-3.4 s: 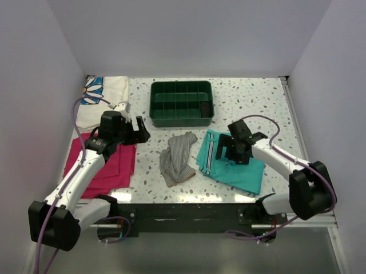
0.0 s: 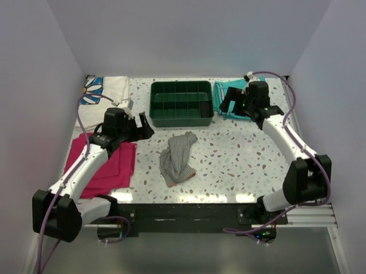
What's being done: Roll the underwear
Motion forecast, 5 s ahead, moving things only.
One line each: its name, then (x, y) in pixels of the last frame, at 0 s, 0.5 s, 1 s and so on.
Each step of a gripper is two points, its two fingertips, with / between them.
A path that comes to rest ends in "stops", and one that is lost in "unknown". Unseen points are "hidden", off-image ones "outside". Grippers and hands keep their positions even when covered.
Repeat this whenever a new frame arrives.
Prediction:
robot's left gripper: (136, 135)/(153, 132) (143, 140)/(161, 140) (147, 156)/(162, 157) (161, 170)/(170, 171) (165, 167)/(172, 168) (165, 167)/(173, 168) (168, 168)/(171, 168) (166, 169)/(172, 169) (169, 166)/(169, 166) (171, 146)/(171, 146) (169, 140)/(169, 140)
robot's right gripper: (221, 107)/(238, 110) (215, 137)/(231, 140) (203, 149)/(220, 149) (197, 154)/(214, 153) (196, 153)/(213, 152) (196, 153)/(213, 152) (196, 153)/(213, 152) (196, 153)/(213, 153) (196, 153)/(212, 153) (198, 155)/(208, 155) (189, 168)/(200, 166)

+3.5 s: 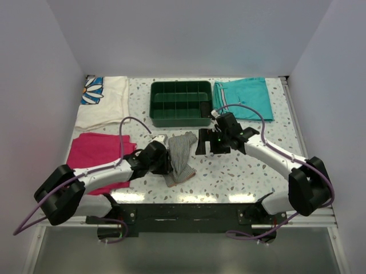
grey striped underwear: (178, 159) (179, 159) (178, 158) (178, 158) (178, 158) (178, 157) (187, 151) (193, 159) (192, 163) (190, 163) (189, 161)
robot's left gripper: (166, 169)/(172, 169) (169, 167)/(169, 167) (172, 146)/(172, 146) (169, 141)/(169, 141) (167, 140)/(167, 140) (168, 140)/(168, 140) (168, 135)/(168, 135) (178, 142)/(178, 142) (176, 147)/(176, 147) (176, 140)/(176, 140) (177, 140)/(177, 140)
robot's right gripper: (196, 153)/(213, 152) (196, 153)/(213, 153) (198, 155)/(208, 155) (190, 168)/(200, 166) (187, 170)/(196, 168) (188, 167)/(188, 167) (199, 156)/(199, 156) (196, 150)/(196, 150) (201, 156)/(201, 156) (205, 148)/(213, 145) (212, 161)/(225, 161)

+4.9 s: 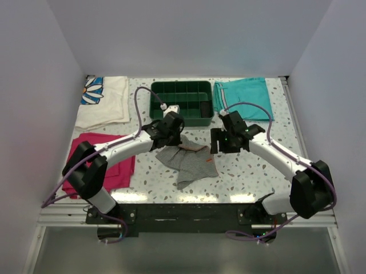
grey striped underwear: (189, 161) (189, 161) (189, 160) (189, 160) (189, 155) (191, 157) (193, 169) (190, 174) (188, 168) (188, 159) (188, 159)
robot's left gripper: (178, 140)/(178, 140) (176, 137)/(176, 137) (177, 137)/(177, 137) (177, 137)/(177, 137) (176, 130)/(176, 130) (164, 127)/(164, 127) (170, 147)/(170, 147) (167, 158)/(167, 158) (167, 141)/(167, 141) (158, 132)/(168, 128) (156, 141)/(166, 138)
robot's right gripper: (211, 152)/(225, 152) (212, 171)/(220, 173) (212, 172)/(219, 174) (214, 173)/(215, 173) (218, 160)/(218, 160) (219, 142)/(219, 142) (216, 146)/(216, 146) (219, 152)/(219, 152) (219, 142)/(219, 142) (220, 136)/(222, 136) (214, 138)/(219, 138)

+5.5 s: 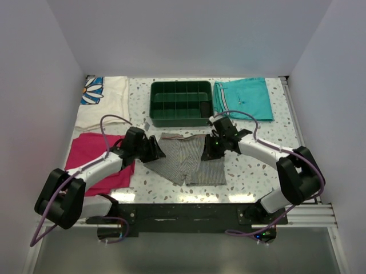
robot's left gripper: (158, 158)/(165, 156) (160, 170)/(166, 169) (156, 180)/(162, 178) (161, 148)/(167, 146) (162, 149)/(168, 147) (160, 154)/(167, 152) (161, 150)/(167, 148) (162, 144)/(168, 142) (162, 132)/(167, 130) (161, 131)/(167, 130) (165, 149)/(170, 148)
robot's right gripper: (202, 159)/(204, 159) (207, 168)/(209, 169) (216, 172)/(218, 172) (207, 159)/(210, 159) (202, 162)/(205, 162) (199, 163)/(202, 163) (199, 167)/(202, 167) stops

